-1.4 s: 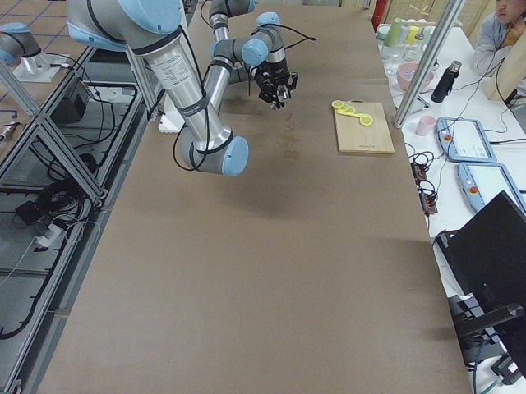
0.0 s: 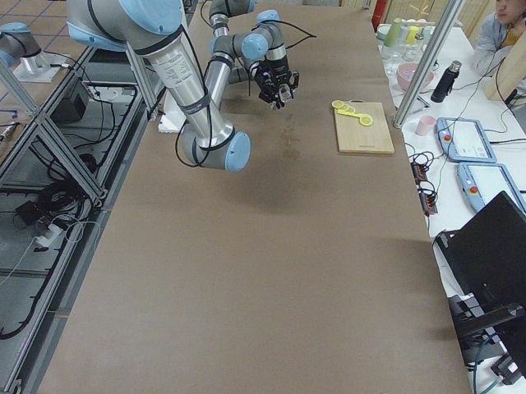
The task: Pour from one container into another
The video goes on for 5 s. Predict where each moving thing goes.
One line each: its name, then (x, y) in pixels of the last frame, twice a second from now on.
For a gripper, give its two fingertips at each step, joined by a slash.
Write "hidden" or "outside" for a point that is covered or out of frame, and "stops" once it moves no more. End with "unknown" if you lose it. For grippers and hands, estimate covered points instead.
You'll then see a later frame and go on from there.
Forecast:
small clear glass cup: (285, 93) (286, 92) (286, 92) (285, 92) (284, 89) (284, 85) (286, 80) (292, 85) (298, 92) (301, 106) (303, 122)
robot's right gripper: (281, 102)/(292, 99) (281, 102)/(292, 99) (281, 102)/(292, 99) (281, 101)/(292, 98) (280, 98)/(291, 95) (278, 94)/(289, 90) (280, 89)/(291, 86) (288, 90)/(300, 88) (292, 99)/(304, 98) (295, 111)/(307, 110) (298, 125)/(310, 125)

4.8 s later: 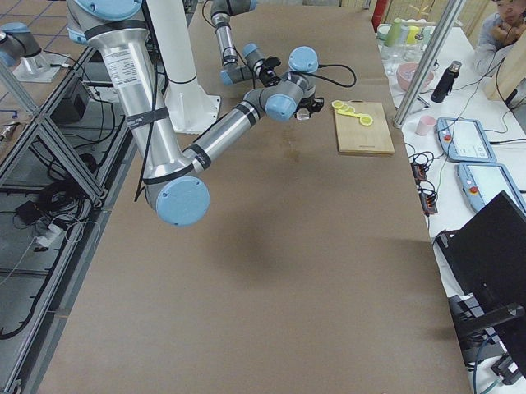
small clear glass cup: (302, 112) (304, 132) hidden hidden hidden hidden hidden hidden hidden hidden hidden
steel jigger: hidden (299, 85) (306, 77) (318, 64) (330, 52) (329, 50) (332, 46) (335, 42) (337, 37) (338, 32) (338, 30)
robot's left gripper: (289, 104)/(286, 106) (297, 99)/(294, 100) (314, 84)/(311, 86) (332, 64)/(329, 66) (336, 59)/(334, 62) (335, 57)/(333, 60) (340, 52)/(337, 54) (340, 50)/(338, 52) (343, 42)/(343, 44) (346, 36)/(346, 37) (345, 33)/(346, 34)
robot's right gripper: (297, 117)/(309, 117) (298, 133)/(311, 133) (299, 151)/(311, 152) (300, 162)/(312, 164) (301, 172)/(313, 175) (297, 178)/(308, 181) (296, 180)/(307, 183) (296, 180)/(307, 184) (294, 181)/(305, 185) stops

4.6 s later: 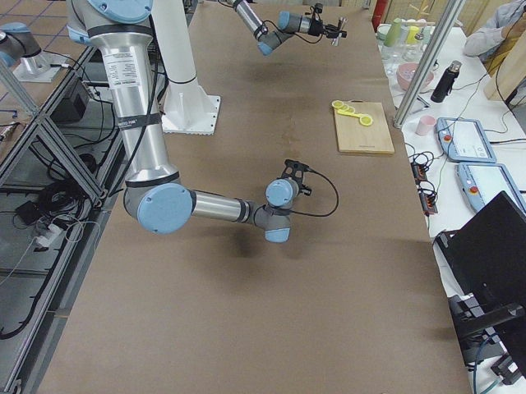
steel jigger: (339, 31) (338, 29) (337, 27) (335, 26) (333, 25) (330, 26) (327, 28) (324, 31) (322, 34) (326, 34) (328, 36)
robot's left gripper: (346, 35)/(346, 36) (345, 32)/(346, 33) (344, 26)/(345, 27) (340, 26)/(342, 28) (339, 24)/(341, 25) (335, 26)/(337, 27) (331, 26)/(333, 28) (326, 29)/(329, 31) (325, 33)/(327, 35) (328, 34)/(331, 36) (332, 34)/(334, 35)
robot's right gripper: (293, 183)/(304, 187) (293, 185)/(304, 189) (295, 179)/(306, 183) (295, 176)/(305, 180) (294, 175)/(306, 179) (290, 174)/(309, 180) (290, 170)/(310, 177) (293, 162)/(313, 169) (301, 155)/(321, 163) (311, 153)/(331, 163) (317, 160)/(336, 173)

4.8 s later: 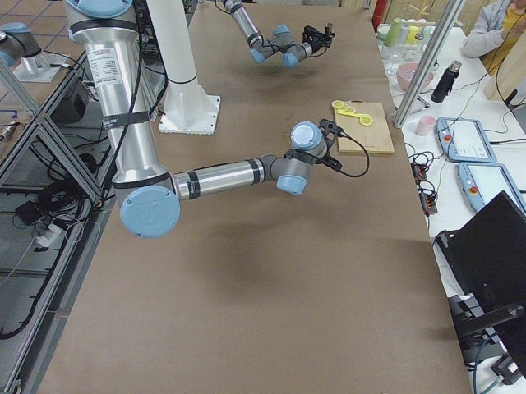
steel jigger: (328, 34) (329, 37) (327, 40) (324, 44) (323, 48) (322, 51) (321, 53) stops
robot's left gripper: (331, 33)/(333, 35) (332, 36)/(334, 37) (330, 39)/(332, 40) (326, 44)/(329, 45) (325, 46)/(327, 48) (324, 48)/(327, 50) (324, 51)/(326, 52) stops
robot's right gripper: (315, 156)/(334, 167) (321, 168)/(337, 184) (324, 190)/(335, 210) (319, 207)/(324, 230) (311, 217)/(314, 240) (308, 221)/(310, 245) stops

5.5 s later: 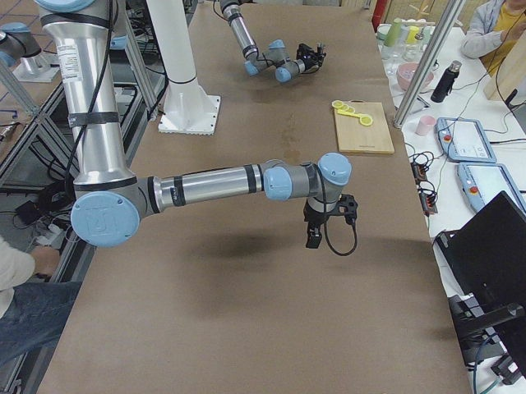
robot's left gripper: (322, 53)/(325, 54) (321, 53)/(325, 55) (320, 52)/(325, 55) (315, 50)/(327, 56) (316, 49)/(327, 56) (316, 49)/(327, 55) (316, 47)/(327, 54) (315, 46)/(326, 53) (312, 44)/(323, 51) (309, 34)/(320, 41) (311, 31)/(321, 37)
robot's right gripper: (307, 222)/(309, 246) (299, 243)/(297, 269) (293, 259)/(287, 286) (295, 257)/(290, 285) stops

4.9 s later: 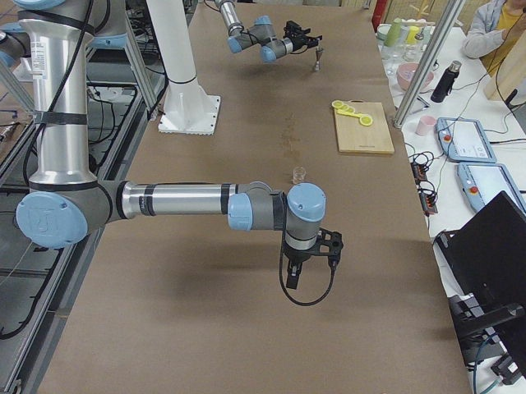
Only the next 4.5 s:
robot's left gripper: (310, 31)/(321, 37) (313, 31)/(324, 37) (317, 31)/(328, 37) (322, 28)/(333, 36) (325, 28)/(336, 36) (329, 25)/(339, 34) (333, 22)/(343, 32) (338, 18)/(347, 28) (344, 11)/(353, 22) (349, 6)/(357, 17)

